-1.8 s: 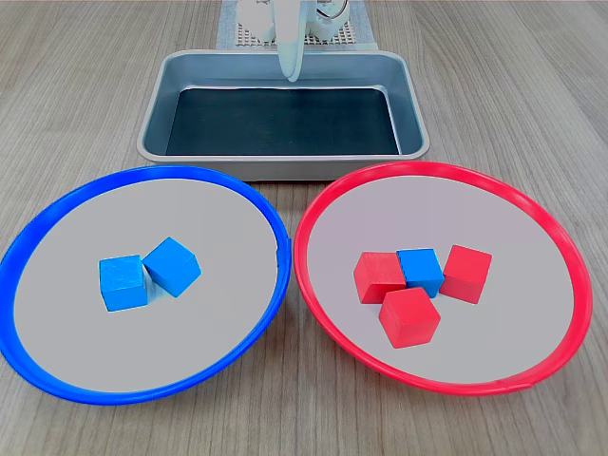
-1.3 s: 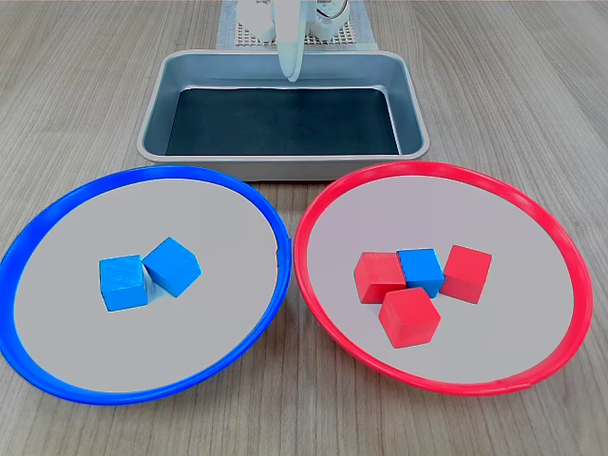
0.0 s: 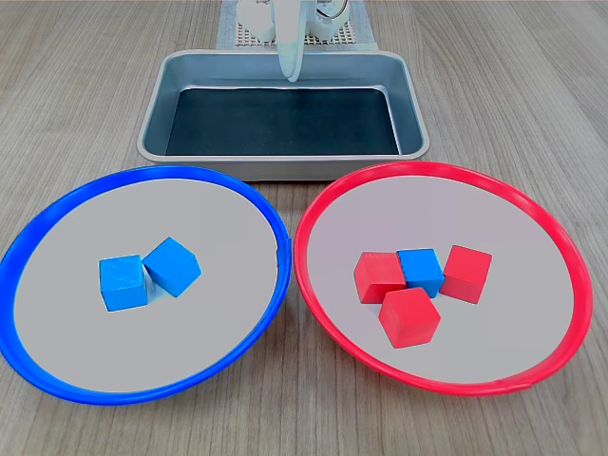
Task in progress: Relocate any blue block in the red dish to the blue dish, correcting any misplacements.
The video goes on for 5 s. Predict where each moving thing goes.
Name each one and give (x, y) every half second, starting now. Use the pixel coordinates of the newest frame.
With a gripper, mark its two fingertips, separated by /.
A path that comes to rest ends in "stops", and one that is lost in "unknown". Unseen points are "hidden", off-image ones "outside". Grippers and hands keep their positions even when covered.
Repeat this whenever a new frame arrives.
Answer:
blue cube: (421, 272) (421, 272) (421, 272) (421, 272) (419, 269) (416, 266) (415, 264) (415, 263) (426, 246) (464, 205) (286, 177)
red cube: (409, 317) (409, 317) (409, 317) (409, 317) (409, 317) (409, 317) (405, 317) (391, 315) stops
red cube: (465, 275) (465, 275) (465, 275) (465, 275) (465, 273) (465, 272) (465, 272) (465, 272) (463, 272) (453, 275) (448, 276)
white robot gripper: (288, 75)/(293, 80) (295, 75)/(298, 80) outside (427, 191)/(418, 185) (429, 230)/(415, 211) (432, 268)/(412, 236) (428, 298)/(407, 253) (410, 293)/(404, 249) (419, 278)/(413, 238) (457, 236)/(444, 207) (259, 203)/(275, 180)

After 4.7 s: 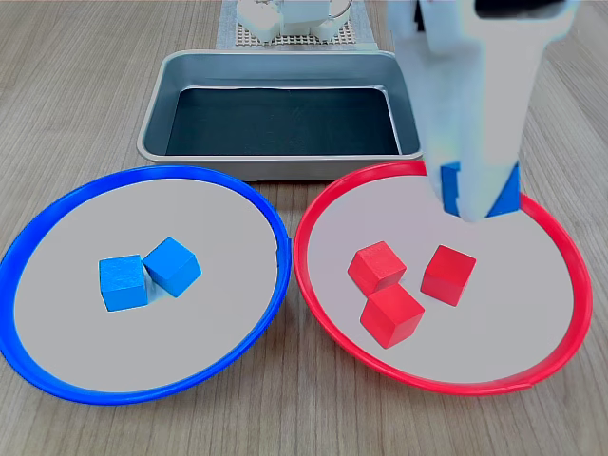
blue cube: (480, 188) (202, 183) (135, 235) (173, 289) (156, 306) stops
blue cube: (172, 267) (172, 267) (172, 267) (170, 264) (159, 252) stops
white robot gripper: (472, 219)/(457, 195) (167, 208)/(196, 182) (95, 262)/(132, 225) (146, 313)/(173, 271) (160, 289)/(176, 263) (253, 120)/(258, 118) outside (297, 37)/(302, 45) (294, 57)/(298, 63) (292, 67)/(295, 72) (290, 73)/(294, 77)

